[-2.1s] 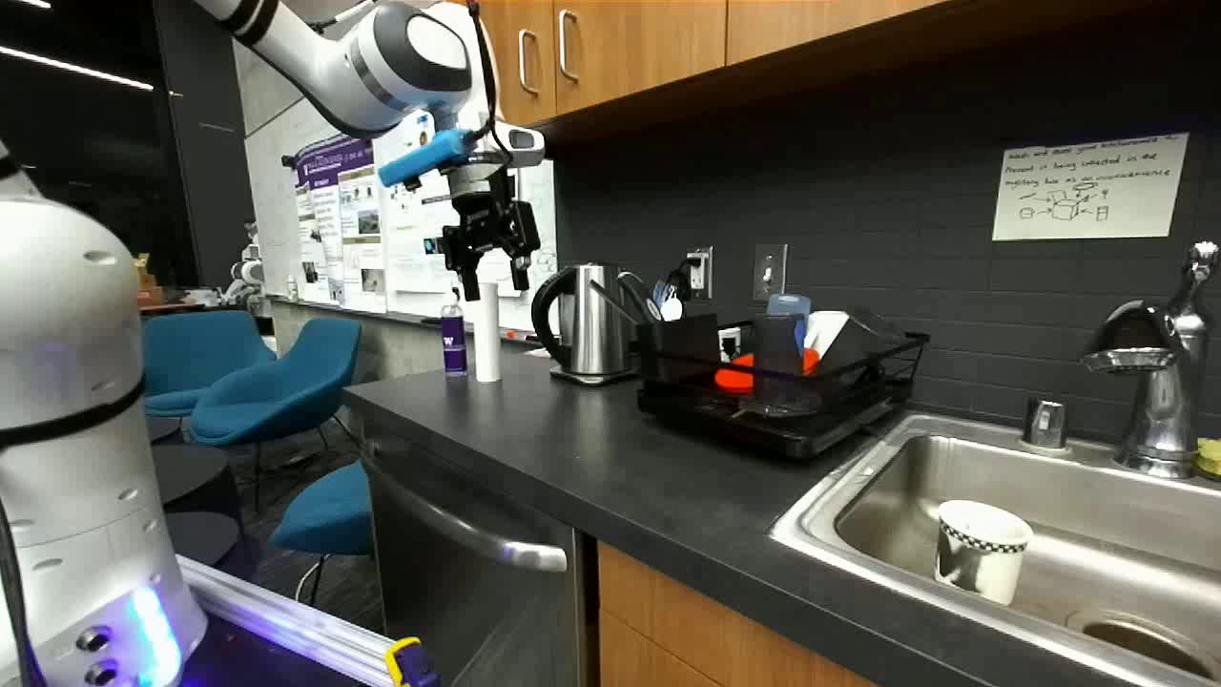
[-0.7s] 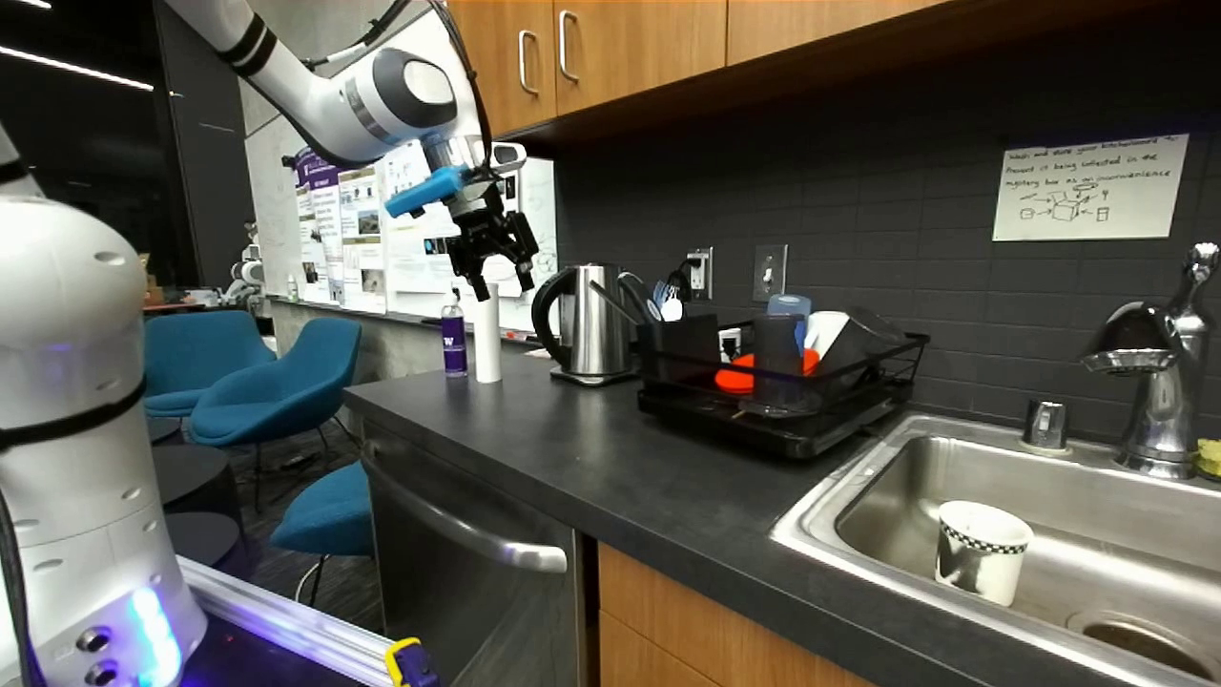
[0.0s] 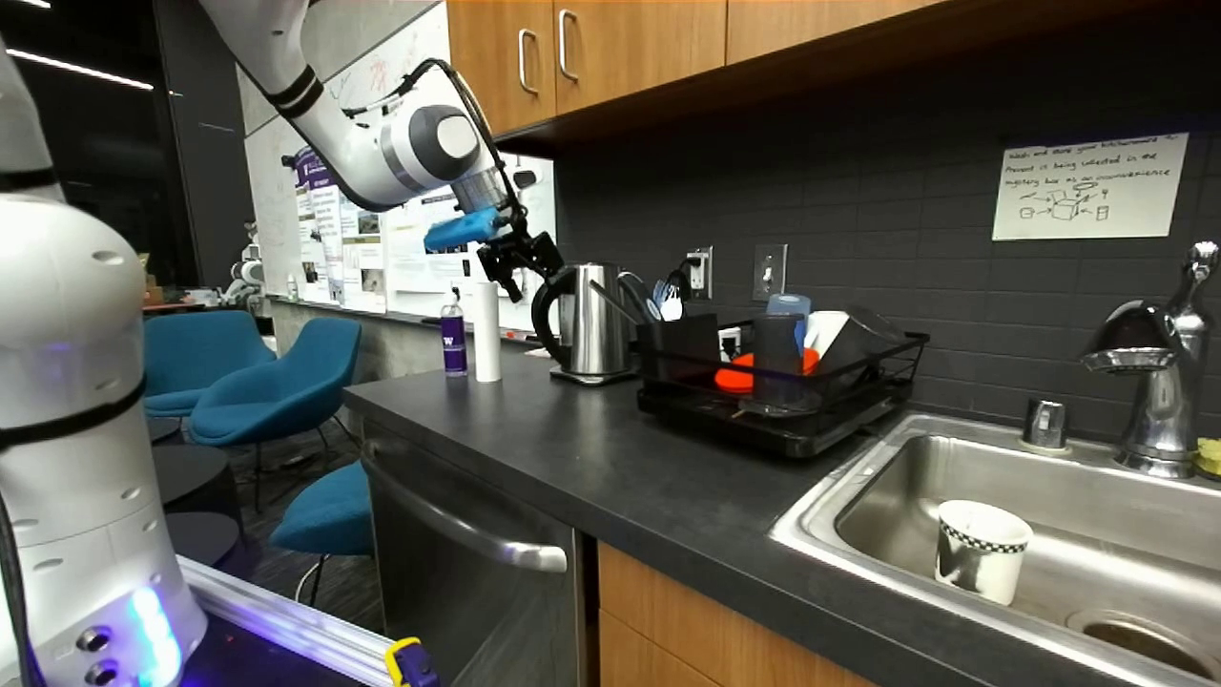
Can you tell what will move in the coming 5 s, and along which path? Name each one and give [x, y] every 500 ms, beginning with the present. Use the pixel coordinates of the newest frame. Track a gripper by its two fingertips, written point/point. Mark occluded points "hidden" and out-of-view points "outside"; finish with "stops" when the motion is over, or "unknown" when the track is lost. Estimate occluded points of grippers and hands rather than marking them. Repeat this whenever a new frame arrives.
gripper: [558, 300]/[520, 304] [563, 303]/[526, 306] [563, 303]/[526, 306] [569, 297]/[534, 299] [579, 320]/[545, 321] [597, 325]/[564, 327] [610, 333]/[578, 338] [637, 318]/[608, 327] [652, 325]/[624, 334] [660, 324]/[633, 333] [666, 326]/[639, 335]

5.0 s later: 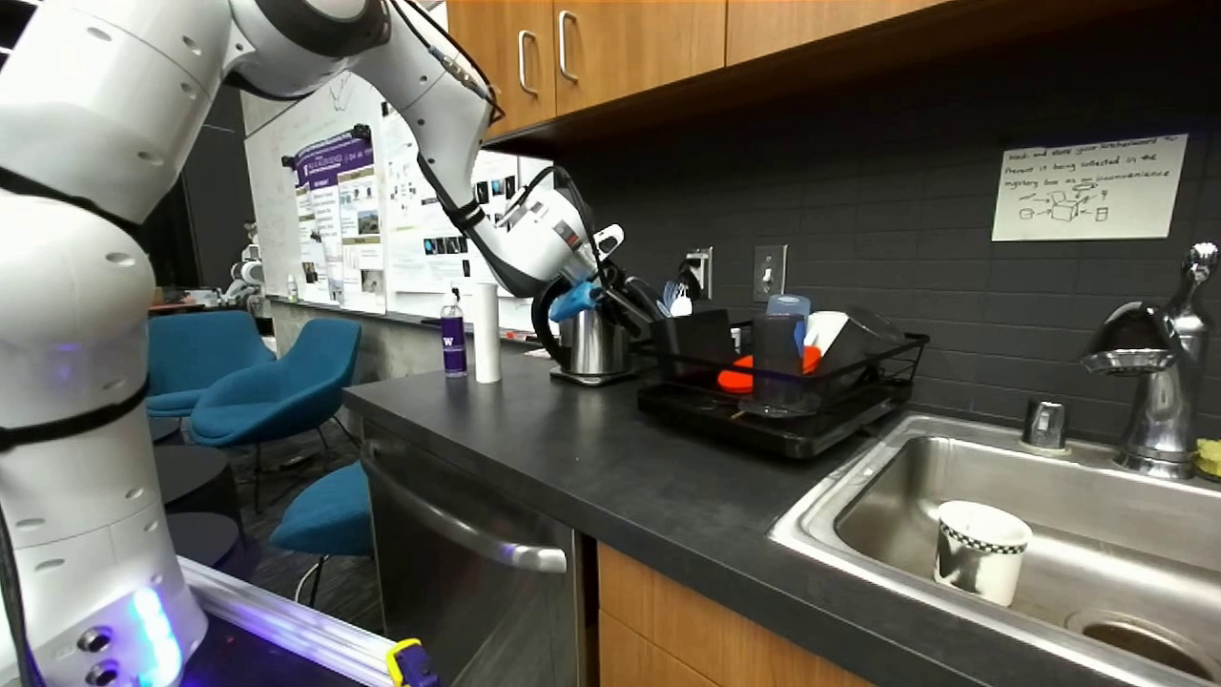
gripper: [666, 326]/[639, 335] [669, 331]/[643, 339] [675, 334]/[649, 342] [676, 334]/[650, 342] [676, 334]/[650, 342] [676, 334]/[650, 342] [676, 335]/[650, 342] [676, 338]/[650, 345] [682, 343]/[655, 349] [693, 334]/[667, 342] [701, 334]/[676, 343]

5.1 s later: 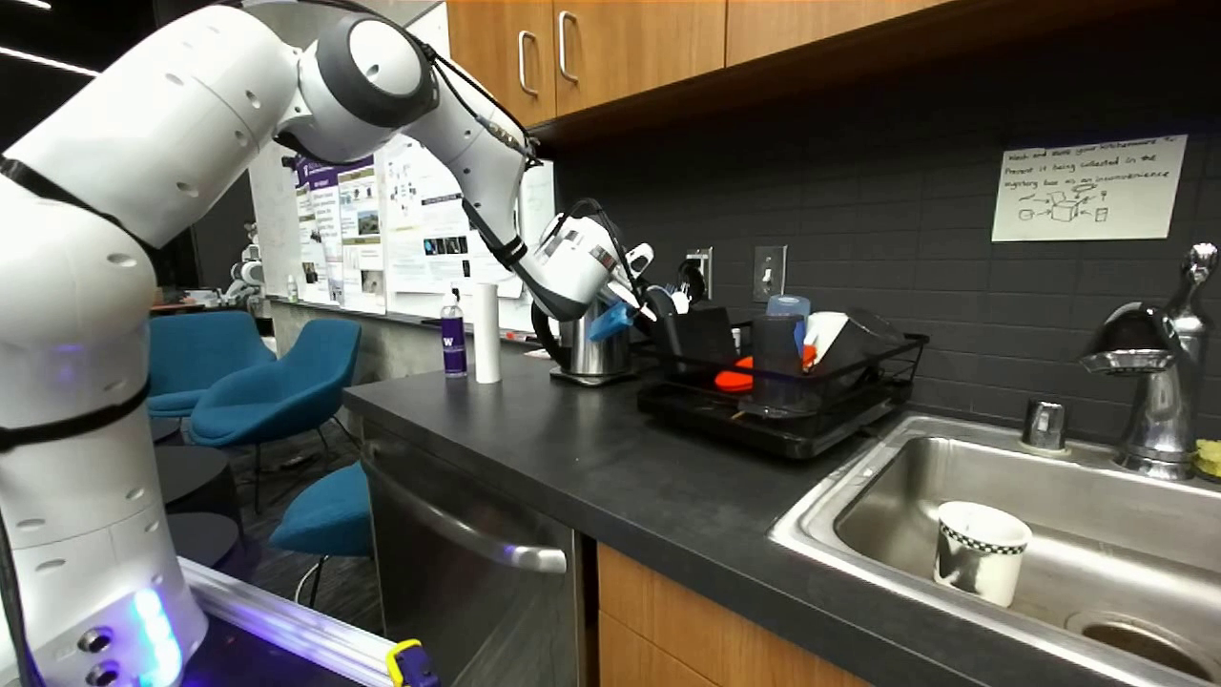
gripper: [702, 335]/[680, 344] [701, 343]/[693, 347] [702, 344]/[696, 346] [707, 344]/[701, 347] [713, 333]/[706, 336] [697, 323]/[686, 327] [650, 291]/[619, 297] [642, 256]/[612, 269] [626, 253]/[619, 257] [621, 264]/[620, 265] [640, 268]/[640, 268]

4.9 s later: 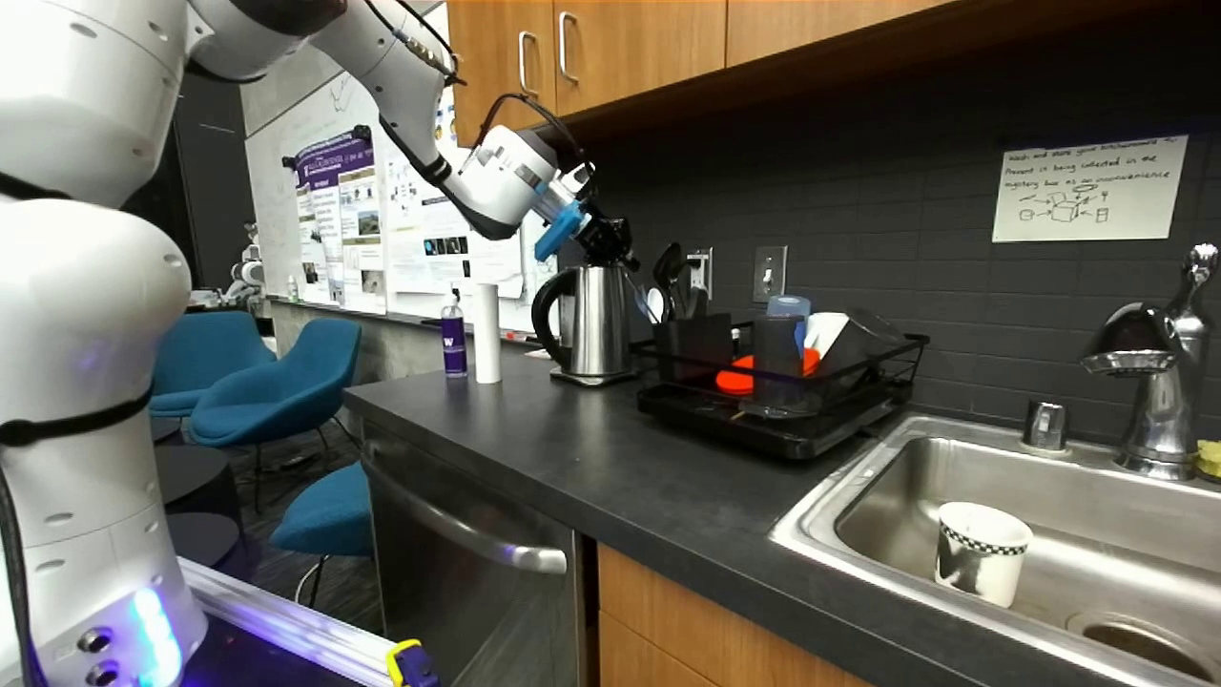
gripper: [637, 268]/[636, 268] [656, 273]/[656, 274] [667, 284]/[667, 284] [672, 298]/[672, 298] [687, 298]/[687, 298] [695, 312]/[695, 312] [692, 323]/[692, 323] [689, 327]/[689, 327] [694, 324]/[694, 324] stops

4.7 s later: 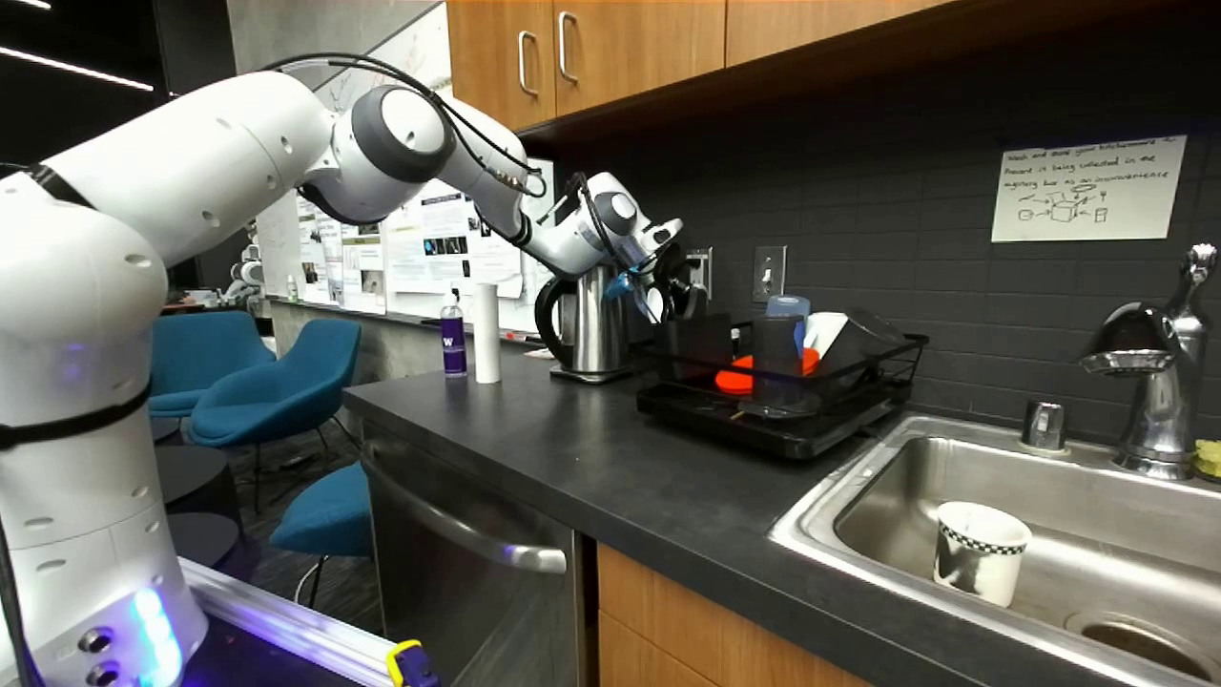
gripper: [701, 327]/[701, 327] [704, 329]/[704, 329] [707, 332]/[707, 332] [712, 330]/[712, 330] [715, 332]/[714, 332] [699, 334]/[699, 334] [694, 342]/[694, 342] [709, 344]/[709, 344] [712, 348]/[711, 348] [697, 349]/[697, 349] [680, 343]/[680, 343]

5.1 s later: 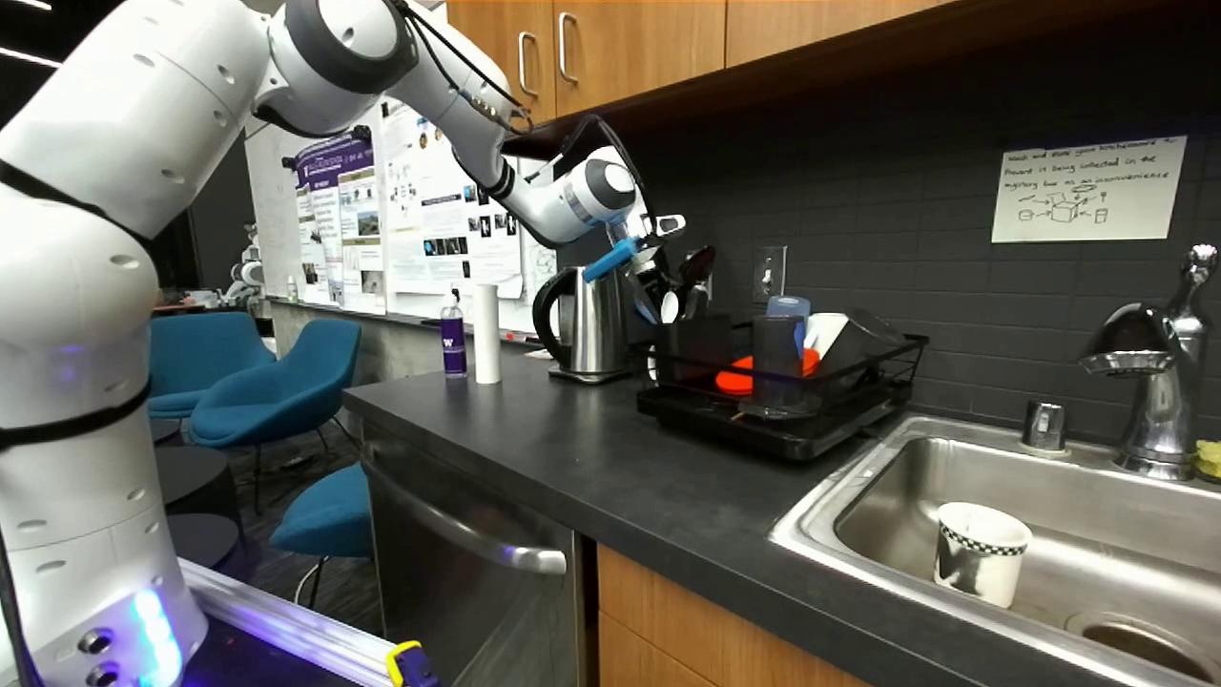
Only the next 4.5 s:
gripper: [677, 344]/[676, 344] [664, 348]/[663, 348] [649, 348]/[649, 348] [617, 335]/[616, 335] [572, 320]/[571, 320] [564, 297]/[541, 298] [531, 282]/[489, 296] [433, 289]/[401, 311] [387, 280]/[361, 305] [391, 280]/[364, 303]

